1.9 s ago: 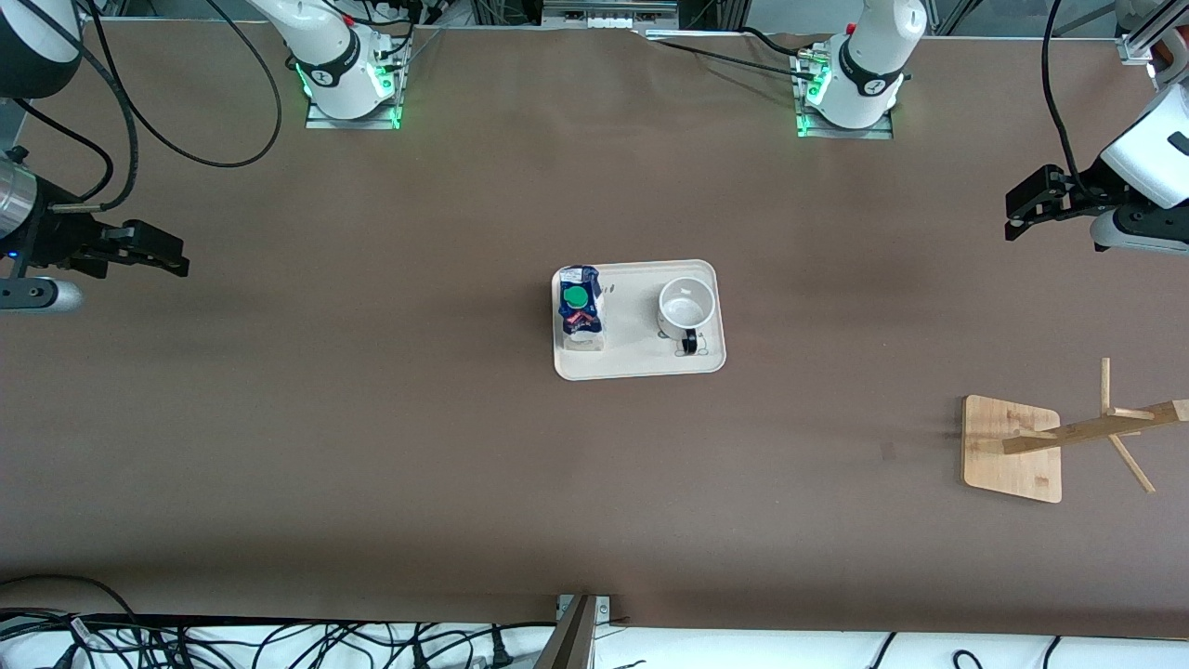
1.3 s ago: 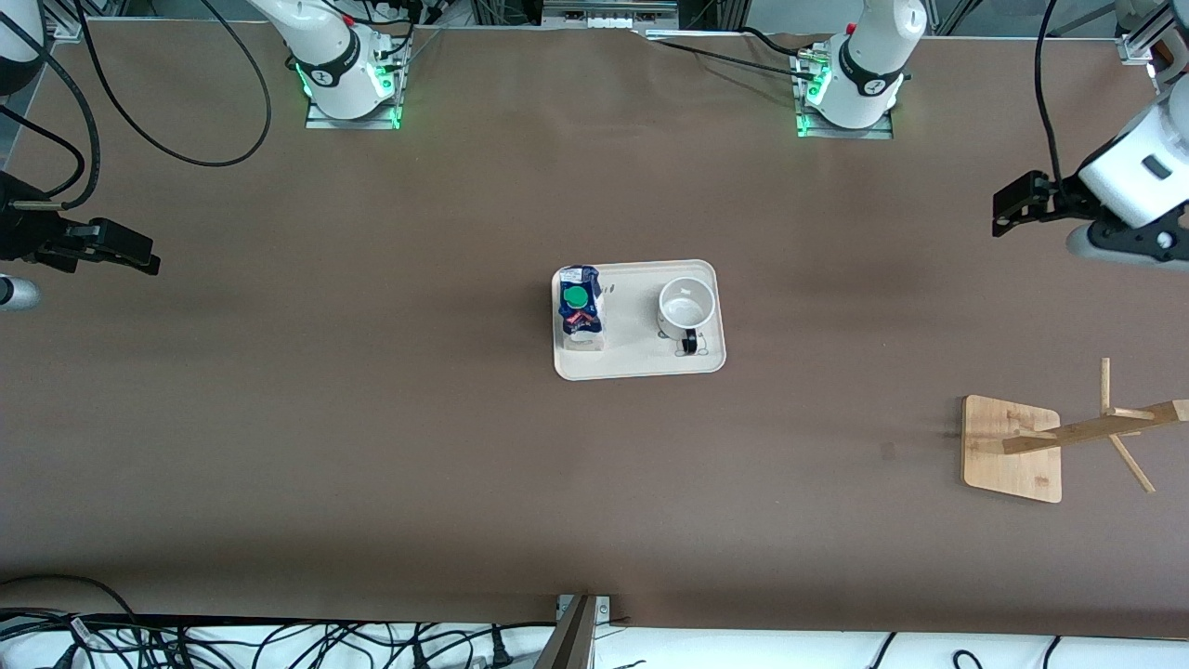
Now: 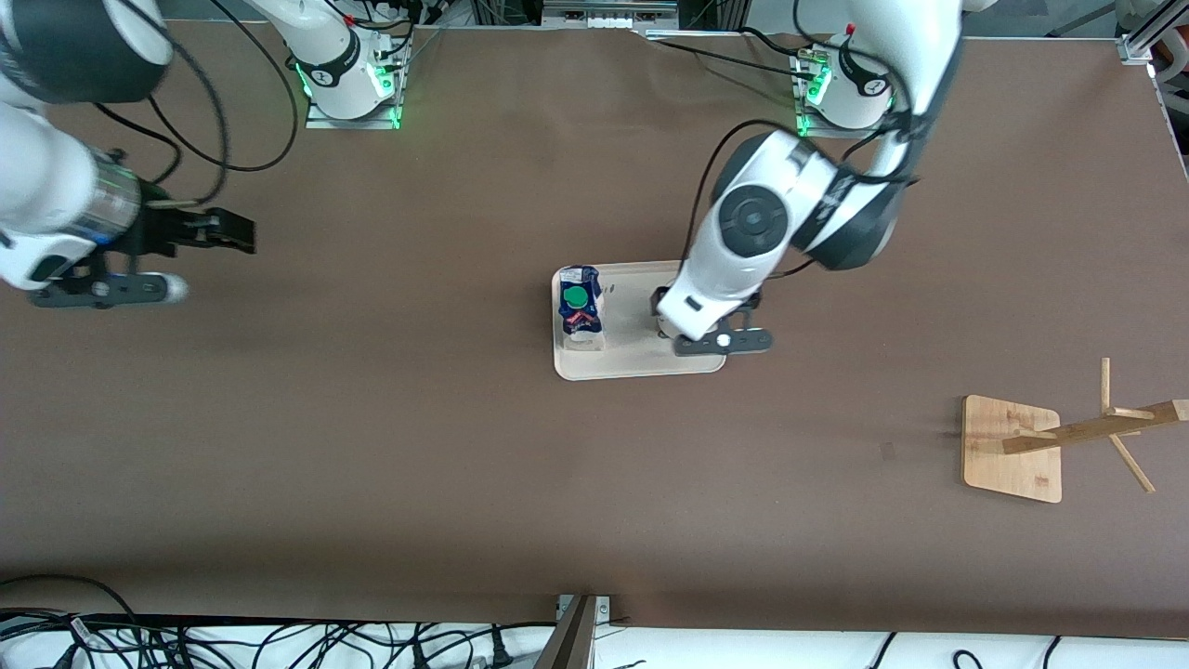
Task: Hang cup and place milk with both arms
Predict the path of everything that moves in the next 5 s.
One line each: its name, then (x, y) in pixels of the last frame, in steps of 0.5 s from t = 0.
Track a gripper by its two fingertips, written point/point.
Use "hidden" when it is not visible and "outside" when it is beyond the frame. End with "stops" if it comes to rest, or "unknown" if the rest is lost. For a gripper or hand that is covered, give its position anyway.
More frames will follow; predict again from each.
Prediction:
white smiley mug: (686, 308) (686, 308) (686, 308) hidden hidden (958, 377) (1022, 364) (1050, 359) (1062, 369) (1084, 377) (1101, 392)
robot's left gripper: (666, 315)/(721, 311) (643, 320)/(678, 316) (649, 310)/(659, 308) (666, 317)/(670, 316) (818, 356)/(822, 355) (941, 368)/(945, 368) (1013, 338)/(1017, 338) (1034, 338)/(1039, 338) (1049, 346)/(1054, 347) (1070, 358)/(1075, 359) (1100, 360)/(1109, 362)
robot's right gripper: (181, 249)/(254, 247) (281, 255)/(348, 260) (343, 264)/(406, 274) (382, 272)/(443, 284) (432, 274)/(491, 289) (501, 284)/(554, 304) (531, 281)/(580, 306) (543, 282)/(591, 306) (557, 279)/(606, 302) stops

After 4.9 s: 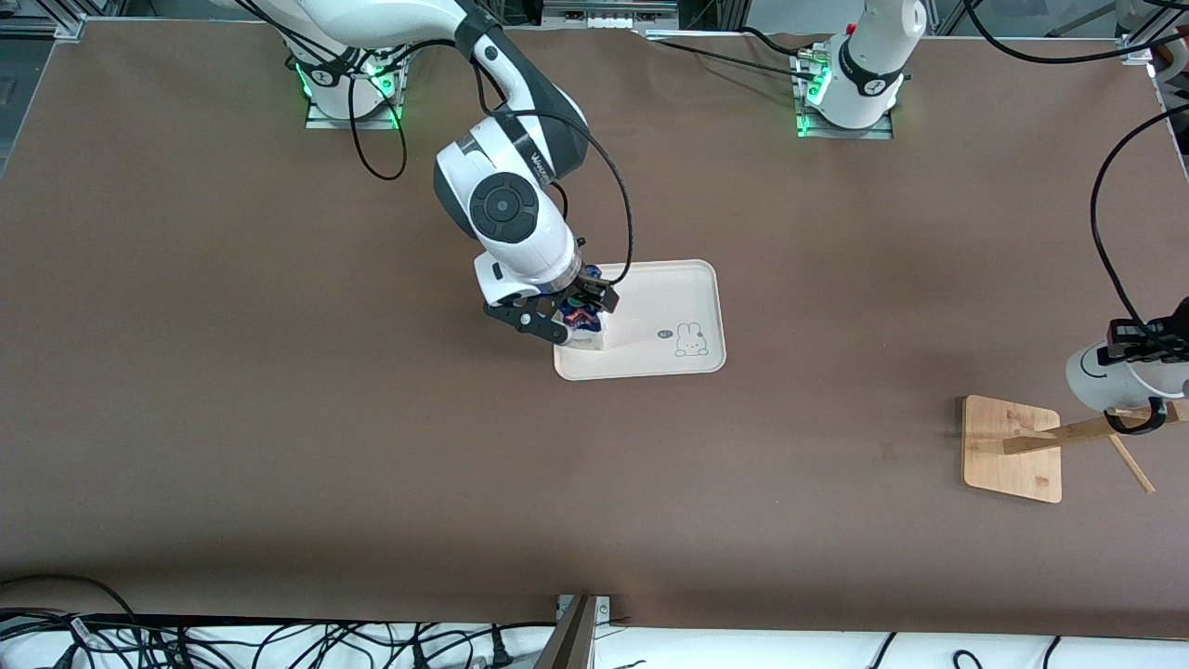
white smiley mug: (1111, 381) (1088, 407) (1087, 409) (1087, 411) stops
blue and white milk carton: (580, 307) (581, 307) (582, 307) (580, 305) (565, 295) (523, 281) (437, 287) (307, 301) (246, 321) (275, 332) (304, 343)
robot's left gripper: (1099, 360)/(1104, 361) (1060, 345)/(1105, 350) (986, 277)/(1054, 286) (993, 295)/(1066, 298) (1002, 253)/(1074, 255) (1005, 237)/(1079, 241) (1002, 243)/(1077, 248) stops
robot's right gripper: (550, 287)/(599, 307) (564, 275)/(614, 292) (555, 278)/(605, 294) (570, 283)/(590, 290) (576, 278)/(587, 282) (534, 264)/(534, 264) (461, 272)/(461, 272) (305, 284)/(305, 284) (250, 296)/(250, 296) (275, 318)/(275, 318) (307, 337)/(307, 337)

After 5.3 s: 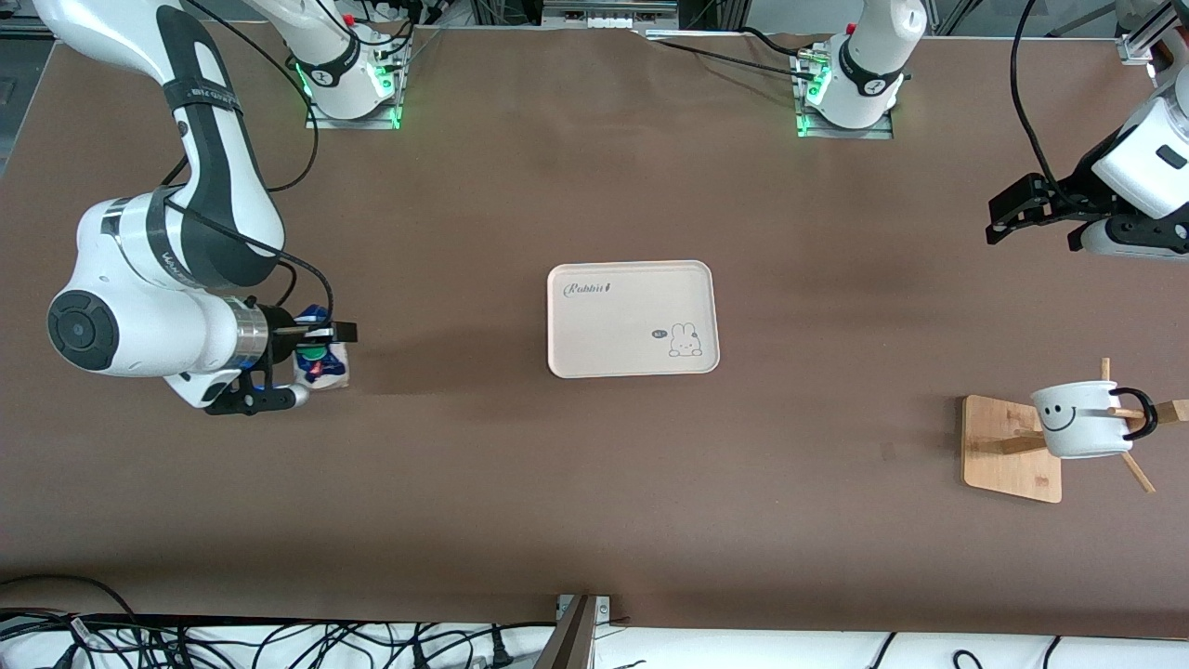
blue and white milk carton: (319, 349) (363, 342) (383, 343) (386, 340) (385, 335) stops
robot's right gripper: (329, 337)/(329, 337) (375, 332)/(375, 332) (393, 333)/(393, 333) (389, 337)/(395, 337) (353, 335)/(390, 337) (304, 307)/(351, 303) (215, 299)/(278, 294) (145, 284)/(220, 277) (87, 269)/(168, 263) (56, 256)/(141, 251) (50, 255)/(134, 252)

